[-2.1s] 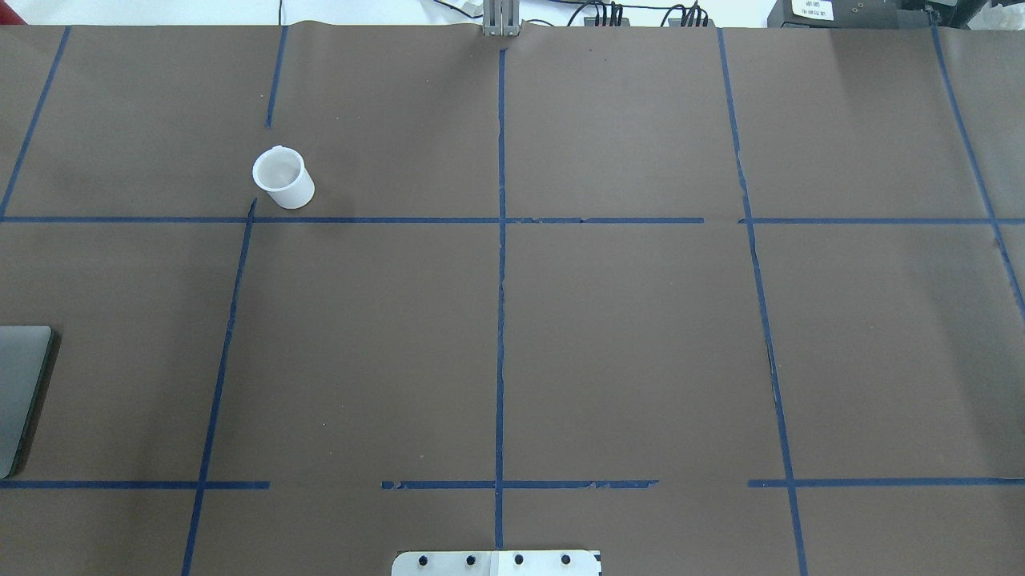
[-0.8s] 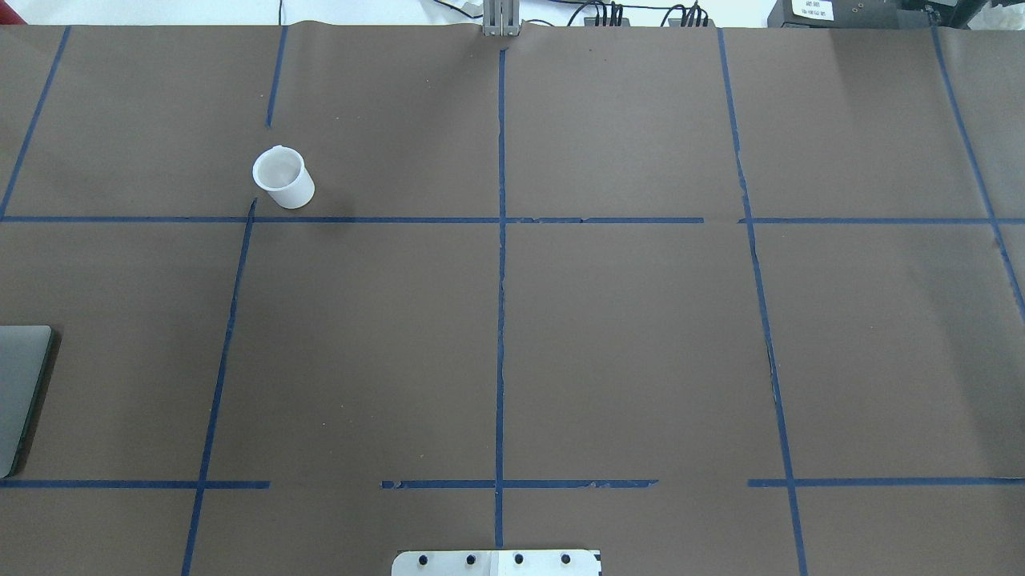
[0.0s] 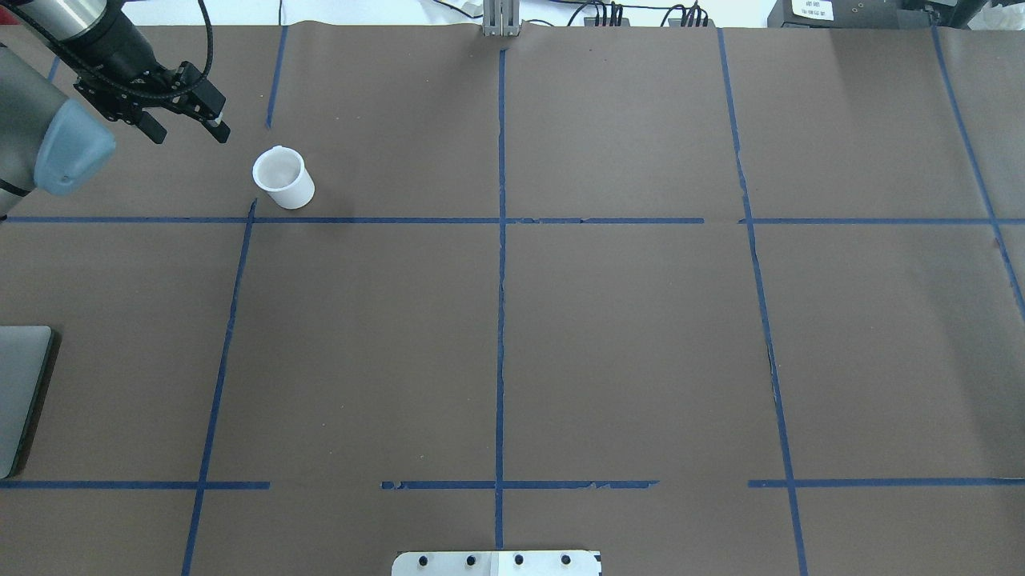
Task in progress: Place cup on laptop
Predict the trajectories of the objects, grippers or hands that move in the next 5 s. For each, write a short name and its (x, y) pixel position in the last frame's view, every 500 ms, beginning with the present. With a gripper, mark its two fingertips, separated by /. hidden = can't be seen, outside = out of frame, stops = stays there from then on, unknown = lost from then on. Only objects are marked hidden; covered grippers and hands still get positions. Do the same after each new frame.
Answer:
white cup: (284, 178) (284, 178) (284, 178) (284, 178) (284, 178) (284, 178) (282, 181) (238, 169) (189, 155) (115, 181) (5, 264)
robot's left gripper: (164, 140)/(222, 138) (196, 120)/(254, 112) (241, 128)/(298, 119) (247, 143)/(302, 133) (258, 164)/(311, 156) (261, 172)/(311, 164) (276, 168)/(297, 164) (276, 153)/(285, 152) (233, 125)/(243, 124) (126, 144)/(137, 143) (9, 235)/(21, 234)

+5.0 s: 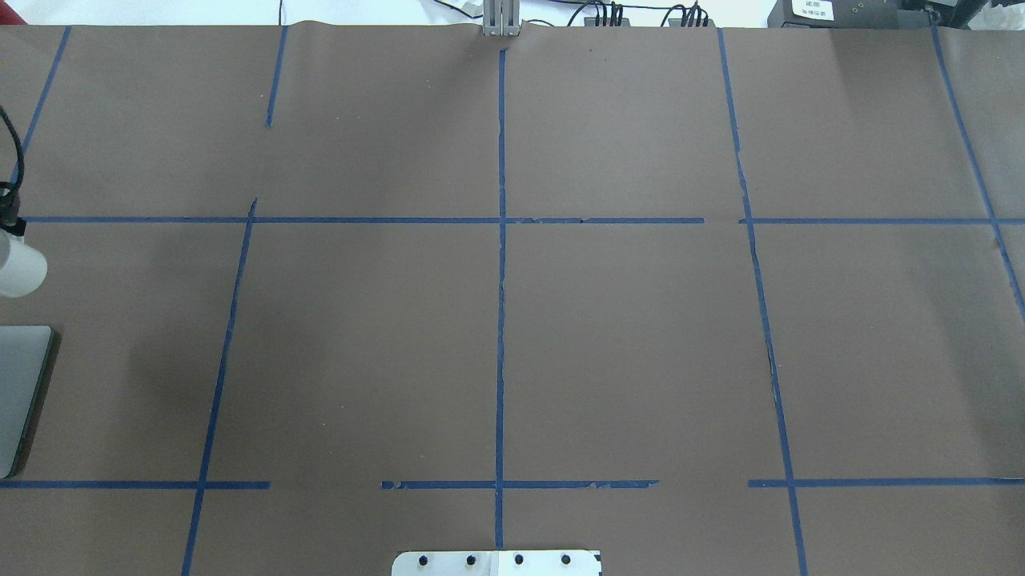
robot's left gripper: (11, 233)/(23, 232) outside outside outside outside outside outside outside outside outside outside

